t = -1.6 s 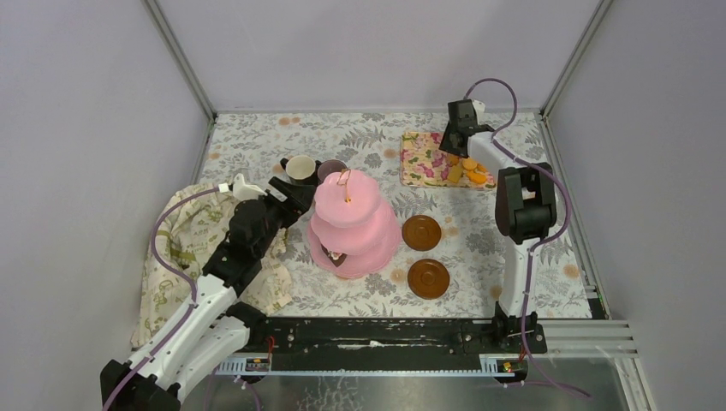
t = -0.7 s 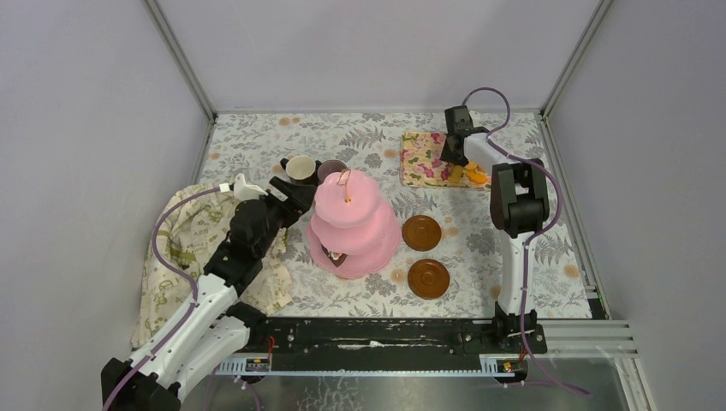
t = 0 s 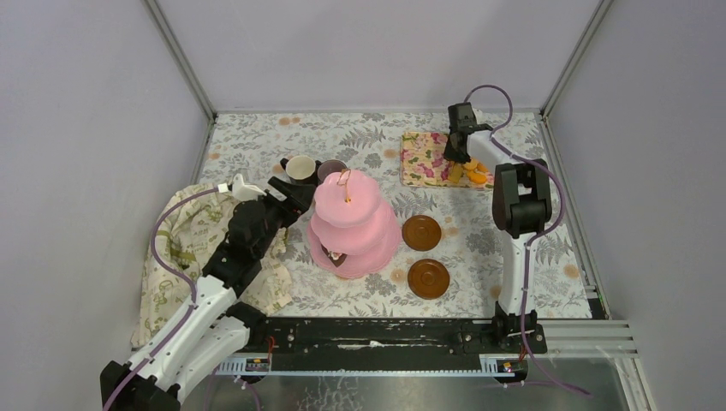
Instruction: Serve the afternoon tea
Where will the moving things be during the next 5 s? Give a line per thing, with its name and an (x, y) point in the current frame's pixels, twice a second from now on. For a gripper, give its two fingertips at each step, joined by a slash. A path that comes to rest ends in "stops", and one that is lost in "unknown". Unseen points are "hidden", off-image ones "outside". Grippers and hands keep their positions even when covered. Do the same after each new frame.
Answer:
pink cake slice: hidden hidden (461, 153) (460, 153) (460, 154) (456, 156) (442, 155) (417, 157) stops
metal tongs: hidden hidden hidden (465, 164) (464, 165) (460, 166) (447, 167) (428, 170) (428, 175) (432, 186) (431, 192)
round orange cookie: hidden hidden (453, 160) (452, 160) (452, 160) (448, 162) (437, 162) hidden hidden hidden hidden
robot's right gripper: (452, 159)/(456, 160) (454, 154)/(458, 155) (462, 155)/(473, 158) (461, 158)/(474, 163) (463, 160)/(469, 162) (460, 161)/(466, 163) (445, 162)/(451, 164) (426, 169)/(432, 170) (428, 171)/(434, 172) (433, 190)/(439, 189) (430, 200)/(437, 198)

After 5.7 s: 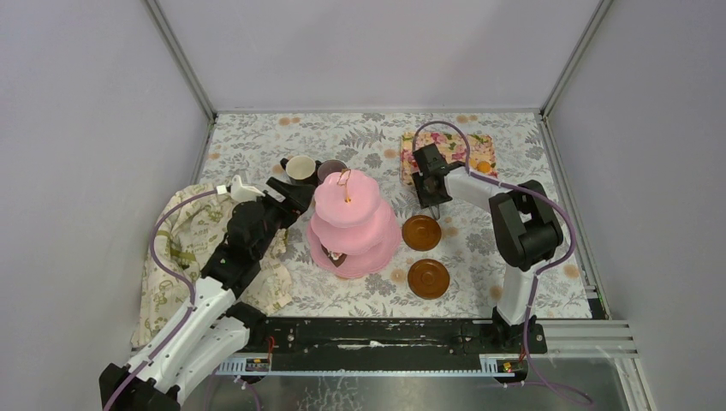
metal tongs: (430, 198) (429, 200) (429, 200) (429, 200) (429, 200) (429, 200) (430, 200) (430, 196) (432, 190) (433, 183) (432, 181)
robot's right gripper: (427, 205)/(439, 201) (420, 210)/(441, 205) (421, 184)/(448, 185) (421, 190)/(449, 191) (421, 205)/(448, 204) (423, 204)/(442, 203) (428, 206)/(434, 205) (427, 196)/(433, 195) (431, 196)/(437, 195) (434, 190)/(442, 189) (432, 188)/(441, 187)

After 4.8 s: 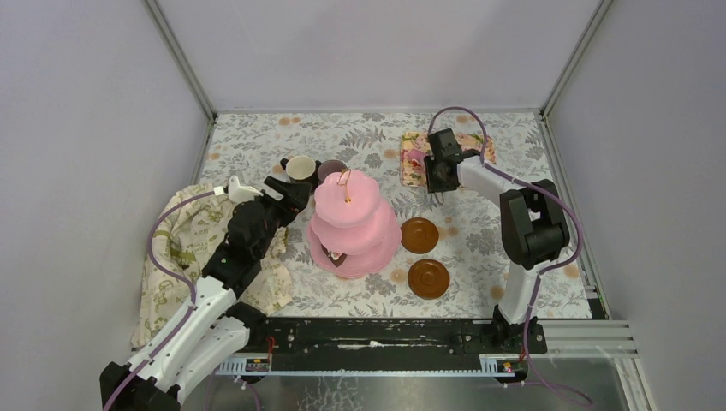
pink cake slice: (415, 156) (413, 153) (413, 152) (413, 150) (413, 148) (415, 145) (417, 143) (410, 157) (408, 190) (397, 213) (383, 241)
metal tongs: (432, 182) (431, 179) (431, 178) (428, 176) (427, 173) (427, 171) (428, 171) (424, 190) (423, 225) (413, 247) (401, 271)
robot's right gripper: (433, 190)/(441, 189) (431, 187)/(440, 186) (429, 190)/(439, 188) (427, 189)/(438, 187) (425, 184)/(436, 183) (425, 184)/(431, 183) (427, 183)/(432, 183) (424, 203)/(430, 202) (424, 239)/(430, 238) (414, 263)/(420, 261) (400, 286)/(406, 283)

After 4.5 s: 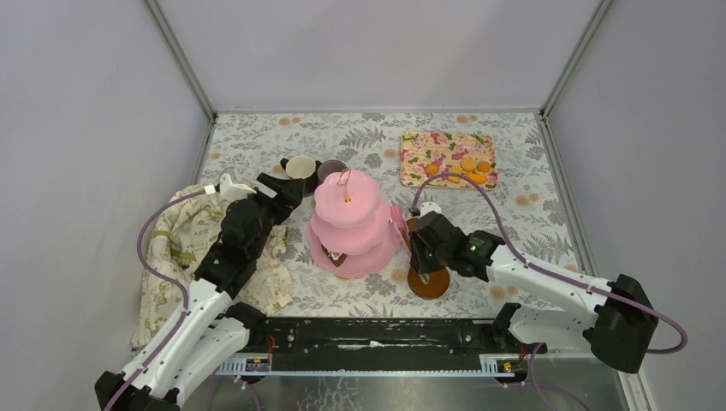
pink cake slice: (396, 215) (382, 243) (375, 251) stops
metal tongs: (412, 249) (401, 272) (395, 276) (394, 276) (394, 275) (395, 275) (401, 274) (412, 271) (424, 269) (438, 232) (439, 196)
robot's right gripper: (413, 264)/(419, 262) (399, 287)/(405, 284) (392, 286)/(398, 283) (391, 286)/(398, 283) (388, 286)/(398, 282) (387, 284)/(397, 279) (386, 281)/(395, 277) (392, 282)/(401, 278) (415, 275)/(424, 273) (435, 247)/(446, 246) (437, 204)/(447, 204)

